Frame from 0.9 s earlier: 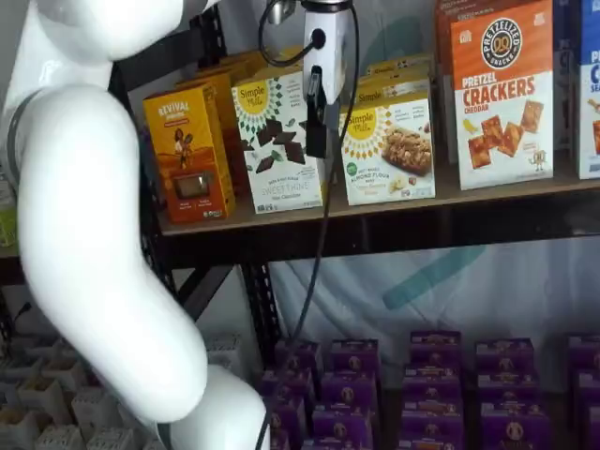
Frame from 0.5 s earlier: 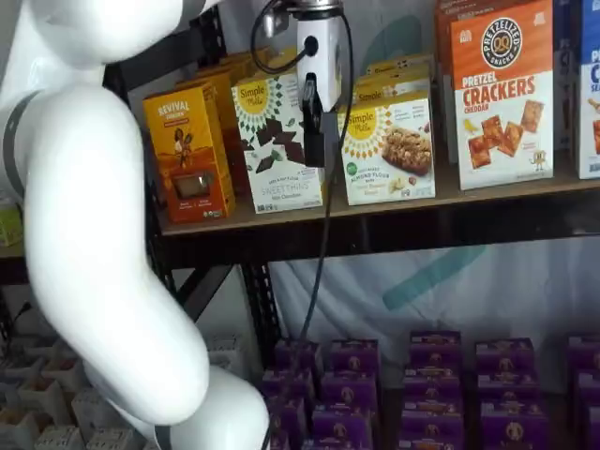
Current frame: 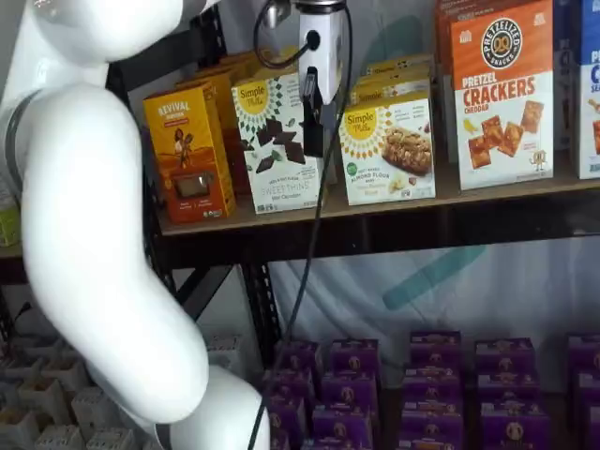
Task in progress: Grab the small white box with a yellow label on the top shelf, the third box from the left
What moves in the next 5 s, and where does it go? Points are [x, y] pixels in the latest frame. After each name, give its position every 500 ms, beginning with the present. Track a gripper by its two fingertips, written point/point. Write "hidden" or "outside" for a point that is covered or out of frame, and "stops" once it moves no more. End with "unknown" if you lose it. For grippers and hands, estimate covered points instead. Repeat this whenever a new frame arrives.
gripper: [314, 154]/[327, 128] [325, 138]/[336, 109] [325, 128]/[337, 101] [333, 128]/[344, 101] [340, 131]/[350, 104] [341, 123]/[351, 97] [346, 130]/[356, 105] [348, 136]/[357, 113] [348, 144]/[357, 119] [349, 147]/[357, 121] [349, 144]/[356, 124]

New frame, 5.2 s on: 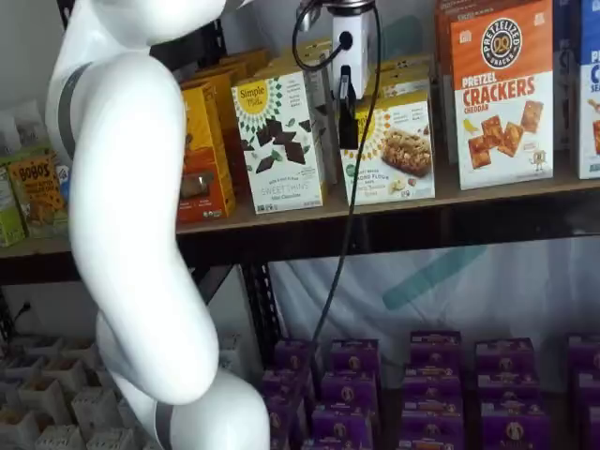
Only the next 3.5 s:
white and yellow snack bar box: [386, 149] [386, 150] [385, 150] [385, 151] [380, 155] [368, 166] [353, 181] [338, 195]
gripper: [349, 144]/[356, 124] [349, 144]/[354, 127] [348, 144]/[353, 129] [349, 143]/[353, 131] [345, 144]/[349, 133] [329, 152]/[334, 141] [312, 161]/[318, 150] [295, 179]/[302, 167]

